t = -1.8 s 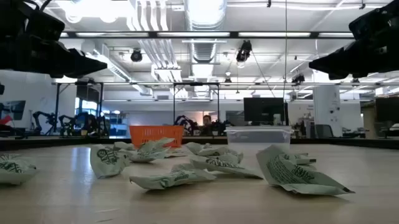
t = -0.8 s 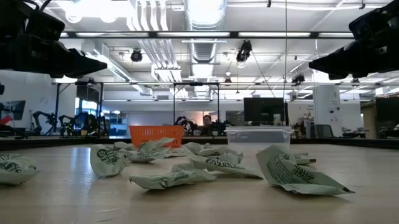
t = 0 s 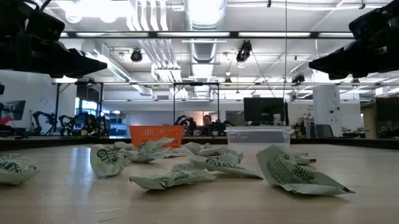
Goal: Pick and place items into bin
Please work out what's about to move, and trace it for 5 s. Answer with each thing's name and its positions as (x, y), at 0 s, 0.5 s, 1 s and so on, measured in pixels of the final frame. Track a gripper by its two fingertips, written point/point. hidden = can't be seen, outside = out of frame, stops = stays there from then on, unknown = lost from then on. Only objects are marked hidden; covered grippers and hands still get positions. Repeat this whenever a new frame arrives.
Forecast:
pale green packet: (123, 146) (123, 146) (123, 146) (123, 146) (123, 146) (123, 146) (123, 146) (123, 146) (123, 144) (127, 132) (130, 121)
robot's left gripper: (105, 74)/(100, 74) (105, 74)/(100, 74) (105, 74)/(100, 74) (105, 74)/(100, 74) (108, 52)/(104, 49) (111, 56)/(109, 50) (112, 78)/(107, 72) (129, 113)/(122, 113) (121, 136)/(113, 140) (117, 148)/(110, 153) (120, 133)/(120, 133)
robot's right gripper: (312, 66)/(309, 67) (312, 65)/(309, 67) (312, 65)/(309, 67) (311, 63)/(309, 66) (308, 58)/(306, 61) (308, 61)/(306, 64) (308, 61)/(306, 64) (309, 66)/(307, 68) (308, 77)/(306, 79) stops

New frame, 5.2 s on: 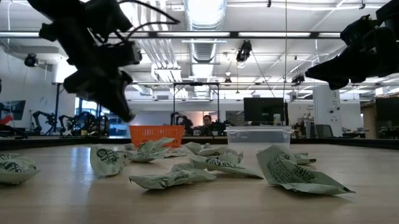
pale green packet: (130, 148) (130, 148) (130, 148) (130, 148) (130, 148) (130, 148) (136, 139) (143, 127) (148, 106) hidden hidden
robot's left gripper: (129, 116)/(129, 117) (145, 97)/(145, 97) (146, 116)/(147, 117) (151, 102)/(153, 108) (142, 93)/(140, 94) (127, 120)/(121, 123) (131, 144)/(124, 150) (134, 143)/(133, 143) (147, 99)/(147, 99) (148, 108)/(148, 109) (150, 103)/(151, 108)
robot's right gripper: (307, 74)/(305, 76) (306, 70)/(304, 72) (305, 65)/(304, 67) (313, 58)/(309, 61) (309, 61)/(304, 64) (294, 92)/(288, 94) (280, 105)/(275, 107) (286, 102)/(280, 104) (287, 105)/(281, 107) (283, 101)/(278, 103) (294, 107)/(288, 109)

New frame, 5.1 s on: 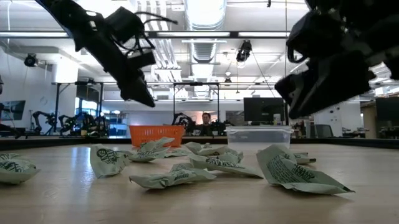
pale green packet: (298, 159) (298, 159) (291, 156) (274, 127) (257, 86) (260, 110) (263, 133) (264, 147) stops
pale green packet: (155, 146) (155, 146) (155, 146) (155, 146) (155, 146) (155, 146) (155, 146) (155, 146) (155, 146) (155, 145) (158, 132)
robot's left gripper: (151, 100)/(152, 104) (150, 83)/(151, 86) (147, 86)/(148, 89) (146, 88)/(147, 91) (149, 88)/(148, 89) (147, 87)/(145, 87) (146, 87)/(144, 87) (152, 119)/(148, 123) (147, 141)/(140, 145) (142, 145)/(141, 146) (148, 137)/(148, 137)
robot's right gripper: (297, 120)/(290, 122) (294, 159)/(278, 159) (289, 162)/(284, 161) (270, 121)/(270, 121) (262, 91)/(262, 91) (264, 120)/(264, 120) (262, 119)/(262, 116) (261, 92)/(260, 91) (270, 102)/(268, 101) stops

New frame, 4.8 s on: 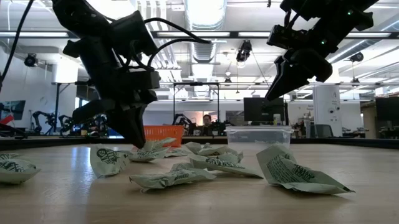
pale green packet: (156, 145) (161, 111) (157, 111) (155, 111) hidden hidden hidden hidden hidden hidden hidden
pale green packet: (216, 152) (216, 152) (216, 152) (216, 152) (216, 152) (216, 152) (216, 152) (216, 152) (214, 151) (208, 146) (208, 131)
robot's left gripper: (142, 145)/(141, 145) (158, 109)/(158, 109) (152, 103)/(152, 103) (150, 110)/(151, 112) (154, 103)/(153, 106) (150, 100)/(148, 102) (145, 102)/(143, 105) stops
robot's right gripper: (268, 100)/(267, 99) (268, 100)/(267, 99) (264, 97)/(263, 96) (263, 96)/(262, 95) (255, 80)/(252, 81) (231, 111)/(227, 112) (221, 133)/(214, 132) (223, 136)/(217, 130) (222, 155)/(216, 148) (222, 155)/(220, 151) (217, 138)/(217, 138)

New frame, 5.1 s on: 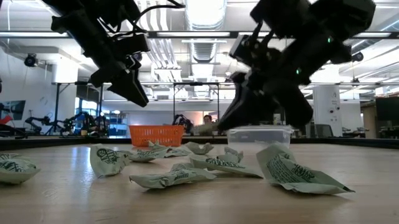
pale green packet: (208, 128) (245, 104) (261, 142) (263, 143) (266, 145) stops
pale green packet: (158, 147) (158, 147) (158, 147) (158, 147) (158, 147) (158, 141) (160, 127) (162, 112) (157, 112) hidden hidden
robot's left gripper: (146, 101)/(144, 104) (146, 101)/(144, 104) (150, 99)/(149, 102) (155, 114)/(151, 118) (154, 133)/(150, 138) (153, 145)/(149, 149) (148, 147)/(148, 148) (153, 118)/(152, 118) (149, 113)/(149, 113) (147, 110)/(148, 114) (140, 96)/(139, 99)
robot's right gripper: (219, 129)/(219, 129) (251, 105)/(251, 105) (260, 120)/(260, 119) (256, 101)/(256, 98) (261, 90)/(260, 88) (262, 91)/(261, 90) (262, 92)/(261, 91) (261, 91)/(261, 90) (261, 91)/(260, 90) (251, 88)/(250, 88) (220, 119)/(216, 116)

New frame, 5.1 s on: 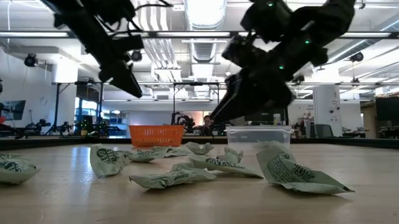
pale green packet: (199, 148) (198, 148) (198, 148) (196, 148) (202, 129) (221, 120) (242, 115) (262, 110) (260, 125) (264, 144) (264, 144)
robot's left gripper: (139, 91)/(139, 95) (130, 82)/(129, 84) (128, 86)/(127, 87) (128, 86)/(128, 87) (127, 87)/(127, 89) (128, 87)/(127, 88) (131, 85)/(131, 86) (130, 86)/(130, 87) (130, 86)/(130, 87) (142, 91)/(138, 90) (157, 135)/(154, 139)
robot's right gripper: (213, 122)/(210, 120) (204, 148)/(203, 144) (208, 150)/(207, 148) (207, 149)/(207, 149) (207, 128)/(207, 128) (252, 107)/(252, 107) (274, 106)/(274, 106) (270, 110)/(270, 110) (266, 110)/(267, 109) (260, 102)/(261, 99) (259, 98)/(259, 96)

